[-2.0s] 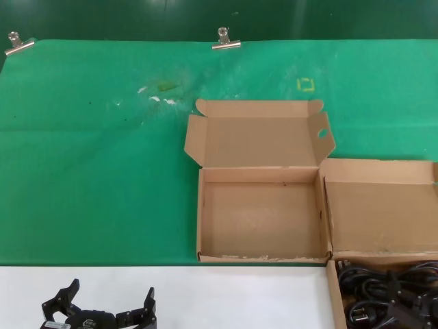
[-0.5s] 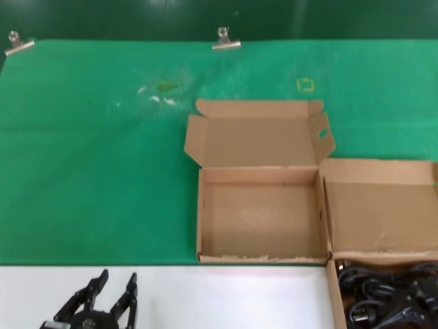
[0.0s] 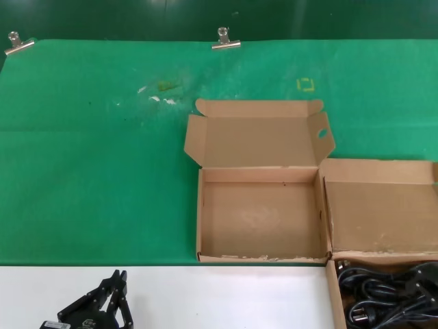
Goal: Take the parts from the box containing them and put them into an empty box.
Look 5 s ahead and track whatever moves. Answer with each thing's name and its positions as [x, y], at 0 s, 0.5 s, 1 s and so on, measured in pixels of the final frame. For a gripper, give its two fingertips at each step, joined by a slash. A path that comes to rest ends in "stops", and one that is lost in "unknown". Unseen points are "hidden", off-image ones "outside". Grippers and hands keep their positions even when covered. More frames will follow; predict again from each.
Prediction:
right gripper: [401, 293]/[408, 286] [393, 291]/[396, 281] [391, 296]/[393, 280] [386, 279]/[391, 266] [381, 261]/[389, 252] [387, 298]/[397, 288] [390, 313]/[398, 303] [390, 306]/[396, 291] [390, 308]/[396, 291] [393, 317]/[398, 306] [392, 308]/[397, 299]

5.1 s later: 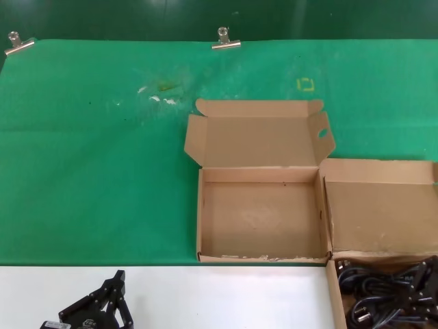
bundled black power cable: [396, 308] [396, 306] [396, 306] [395, 306] [394, 306] [393, 306] [388, 306] [364, 267] [327, 208] [266, 200] [250, 215]
right gripper: [392, 306]/[397, 297] [388, 289]/[393, 283] [383, 297]/[388, 290] [377, 307]/[382, 299] [371, 308]/[376, 300] [365, 309]/[370, 301] [359, 313]/[365, 305] [341, 276]/[347, 267] [309, 217]/[312, 206] [247, 203]/[247, 189] [240, 202]/[228, 170]

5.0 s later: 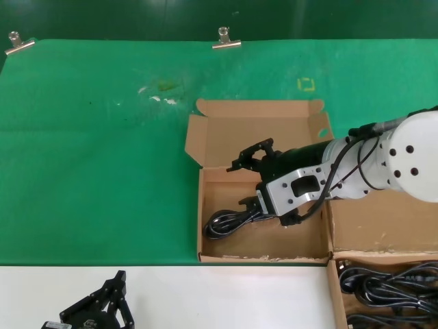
left gripper: [120, 271]/[125, 271] [105, 273]/[132, 276] [90, 276]/[140, 281] [77, 279]/[146, 285] [70, 283]/[145, 289] [68, 285]/[144, 290] stops
right gripper: [240, 202]/[228, 170] [236, 213]/[243, 168] [233, 225]/[258, 166] [238, 233]/[282, 169] [289, 239]/[354, 199] [348, 257]/[418, 236] [375, 269]/[437, 251] stops

